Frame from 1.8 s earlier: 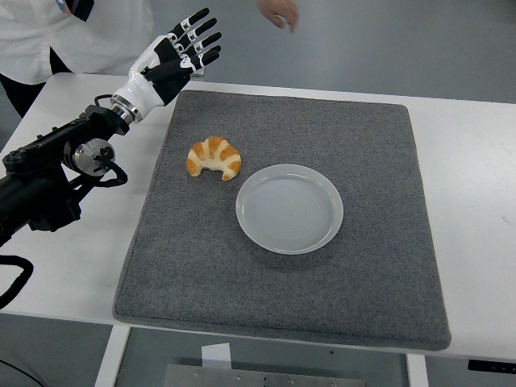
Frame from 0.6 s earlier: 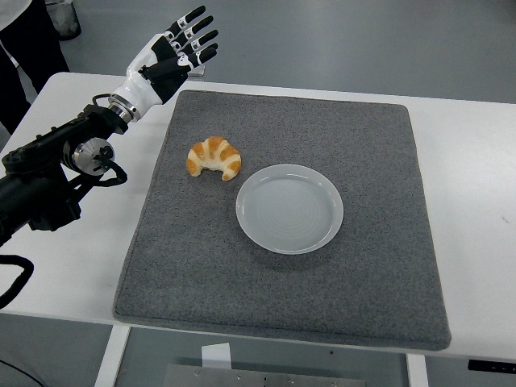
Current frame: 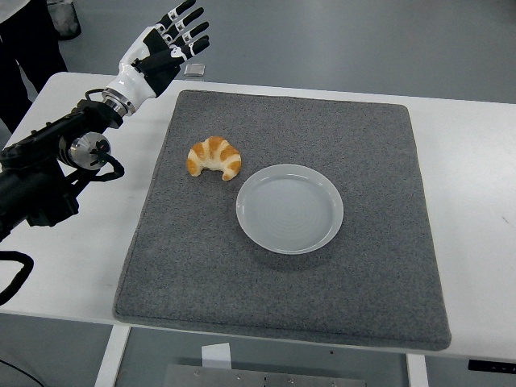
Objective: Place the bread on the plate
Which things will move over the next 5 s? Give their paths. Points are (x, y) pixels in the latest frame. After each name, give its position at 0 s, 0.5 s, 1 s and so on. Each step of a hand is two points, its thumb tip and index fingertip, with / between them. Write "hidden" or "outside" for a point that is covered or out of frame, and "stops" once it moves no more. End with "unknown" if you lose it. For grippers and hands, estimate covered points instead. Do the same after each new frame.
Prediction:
croissant: (214, 157) (214, 157) (214, 157) (214, 157) (214, 157) (214, 157) (214, 157) (214, 159) (214, 145) (215, 122) (230, 48)
black and white robot hand: (210, 43)/(209, 36) outside outside (219, 97)/(242, 33) (209, 166)/(230, 110) (219, 172)/(237, 116) (224, 178)/(241, 124) (225, 178)/(240, 140) (225, 159)/(237, 135) (226, 135)/(237, 112) (242, 60)/(257, 44)

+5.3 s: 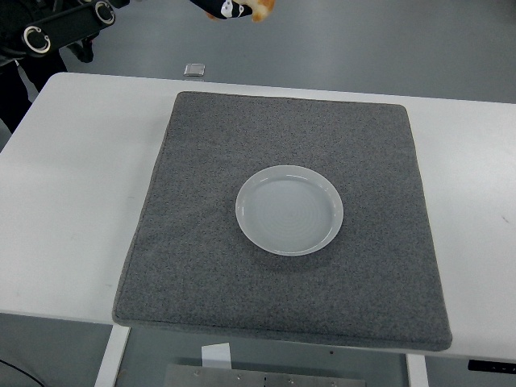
croissant: (239, 0) (354, 46) (324, 157) (291, 205) (285, 209) (287, 200) (288, 201) (290, 198) stops
black and white robot hand: (252, 10)/(270, 0) (361, 71)/(397, 42) (328, 176)/(358, 156) (295, 219)/(321, 203) (290, 225)/(313, 207) (294, 215)/(316, 196) (298, 214)/(322, 188) (305, 206)/(334, 169) (322, 126)/(341, 57) (300, 38)/(309, 5) (249, 4)/(251, 0)

